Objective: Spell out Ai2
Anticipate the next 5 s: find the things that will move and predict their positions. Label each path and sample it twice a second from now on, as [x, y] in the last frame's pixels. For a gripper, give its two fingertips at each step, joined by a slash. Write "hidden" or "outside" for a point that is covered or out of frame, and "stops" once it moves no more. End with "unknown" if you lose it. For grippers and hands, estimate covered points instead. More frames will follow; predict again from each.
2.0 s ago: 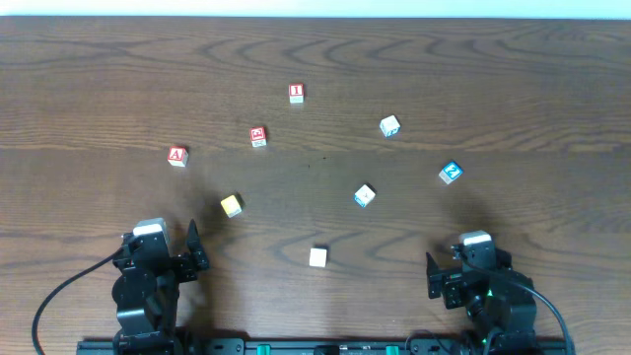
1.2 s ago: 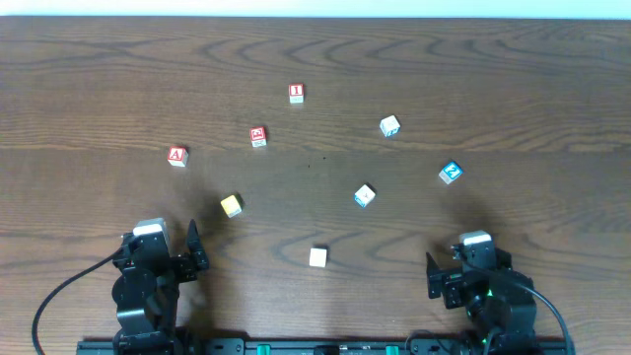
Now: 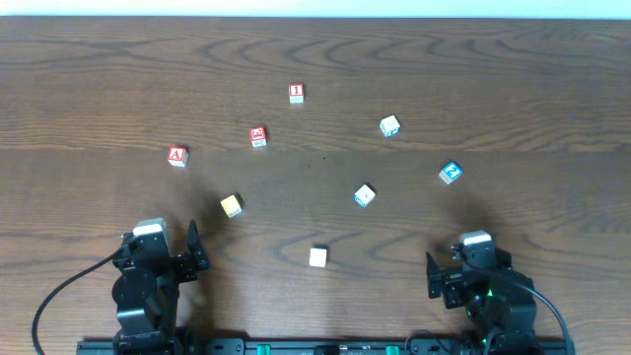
robot's right gripper: [429, 254]/[479, 243] [406, 239]/[453, 215] [400, 236]/[439, 213] [399, 206]/[436, 183] [357, 80]/[396, 63] [273, 7]/outside [255, 63]/[293, 50] [271, 87]/[308, 79] [278, 97]/[310, 91] [287, 95]/[302, 93] [291, 95]/[301, 93]

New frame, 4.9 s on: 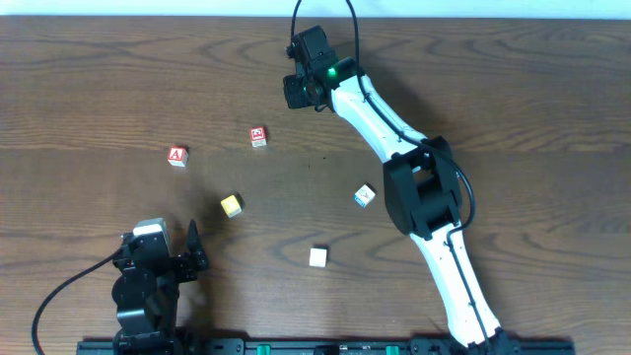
robot's right gripper: [290, 95]/[301, 93] [292, 95]/[302, 94] [302, 98]/[312, 96] [307, 100]/[317, 99] [307, 97]/[318, 95] [329, 152]/[339, 153] [318, 155]/[328, 155] [318, 154]/[328, 154] [319, 156]/[329, 157] [319, 157]/[330, 158] [314, 157]/[335, 158]

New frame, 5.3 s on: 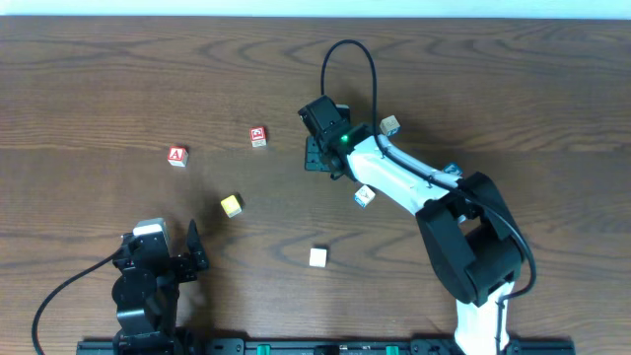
robot's right gripper: [314, 156]/[337, 158] [352, 107]/[385, 110] [387, 112]/[443, 122] [418, 133]/[456, 161] [422, 153]/[452, 182] [437, 156]/[464, 184] [434, 162]/[458, 185] [444, 168]/[454, 177] [445, 165]/[454, 173] [424, 121]/[434, 127] [357, 131]/[368, 134]

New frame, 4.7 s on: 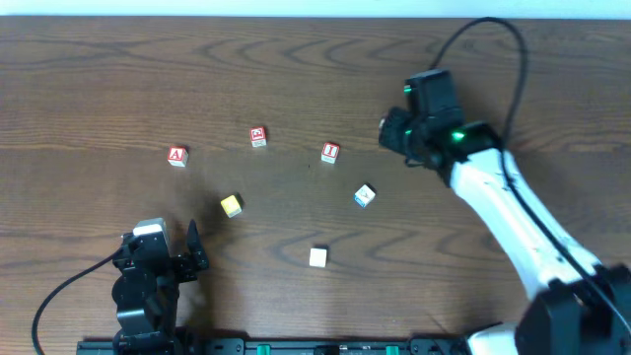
robot's right gripper: [384, 129]/[395, 134] [349, 128]/[360, 130] [346, 142]/[357, 144] [346, 149]/[356, 151] [344, 148]/[355, 149] [337, 148]/[348, 150] [339, 151]/[350, 152] [334, 150]/[355, 152] [361, 136]/[361, 136] [365, 139]/[365, 139] [363, 144]/[363, 144]

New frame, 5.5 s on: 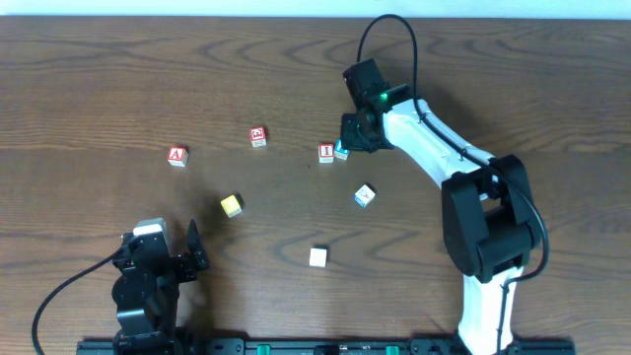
robot's right gripper: [358, 142]/[358, 142] [354, 147]/[354, 147] [352, 145]/[352, 145] [351, 144]/[351, 144] [348, 135]/[348, 135] [345, 128]/[345, 128] [343, 133]/[343, 133] [344, 135]/[344, 135] [342, 137]/[342, 137] [342, 130]/[342, 130] [361, 95]/[412, 96]

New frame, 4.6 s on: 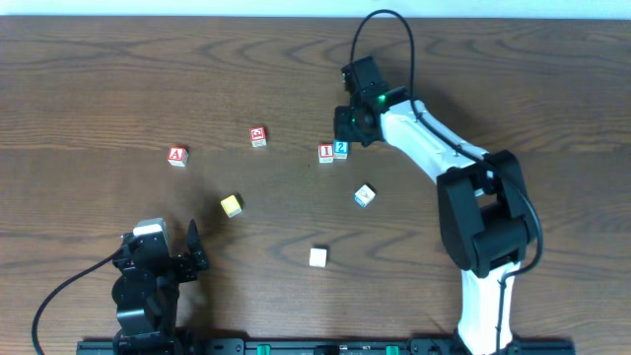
robot's left gripper: [141, 230]/[191, 223] [141, 230]/[191, 223] [141, 230]/[191, 223] [141, 230]/[191, 223] [141, 230]/[191, 223] [141, 230]/[191, 223] [150, 222]/[200, 218] [136, 182]/[186, 174] [110, 117]/[162, 113] [132, 130]/[177, 125] [143, 139]/[186, 135]
robot's right gripper: [346, 130]/[352, 130] [376, 100]/[432, 101] [450, 202]/[513, 202] [441, 241]/[497, 243] stops

